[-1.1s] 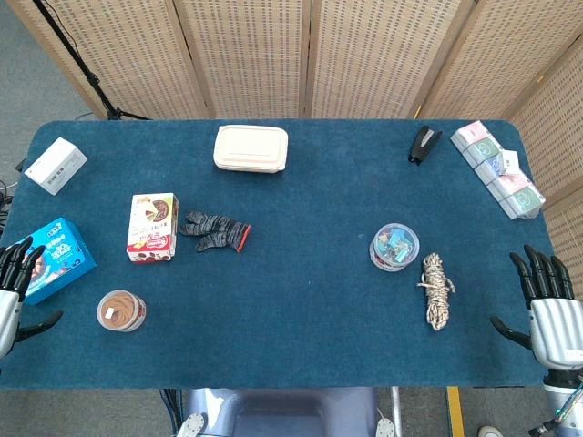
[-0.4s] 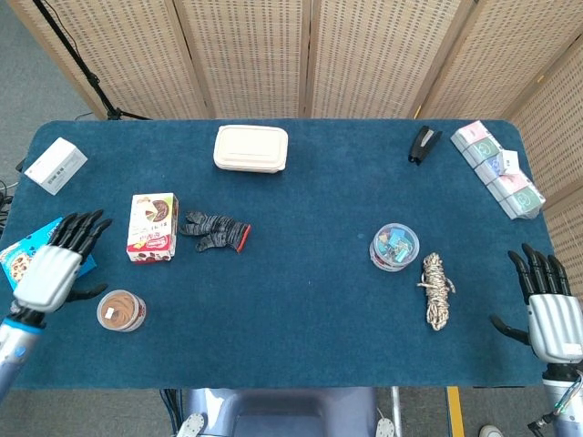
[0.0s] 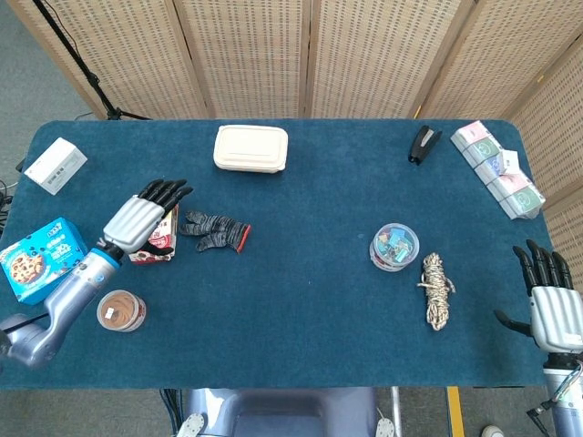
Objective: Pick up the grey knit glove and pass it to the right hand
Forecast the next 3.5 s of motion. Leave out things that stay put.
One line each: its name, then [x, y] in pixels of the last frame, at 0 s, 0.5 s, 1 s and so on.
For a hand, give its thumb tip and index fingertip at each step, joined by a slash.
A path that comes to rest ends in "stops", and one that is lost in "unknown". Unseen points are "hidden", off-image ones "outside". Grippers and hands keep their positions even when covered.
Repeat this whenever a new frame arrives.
grey knit glove with red cuff: [217, 231] [217, 231] [217, 231] [218, 229] [240, 226] [278, 224] [305, 231] [316, 236]
left robot hand: [173, 249]/[192, 188] [200, 245]/[225, 191] [210, 249]/[236, 196] [210, 242]/[230, 207] [230, 236]/[247, 212] [264, 233]/[286, 208] [291, 239]/[313, 216] [300, 245]/[322, 220]
right robot hand: [496, 311]/[514, 247] [500, 309]/[521, 245] [505, 306]/[528, 242] [504, 306]/[528, 242] [475, 308]/[479, 248] [428, 309]/[401, 256] [378, 304]/[343, 258] [367, 301]/[336, 256]

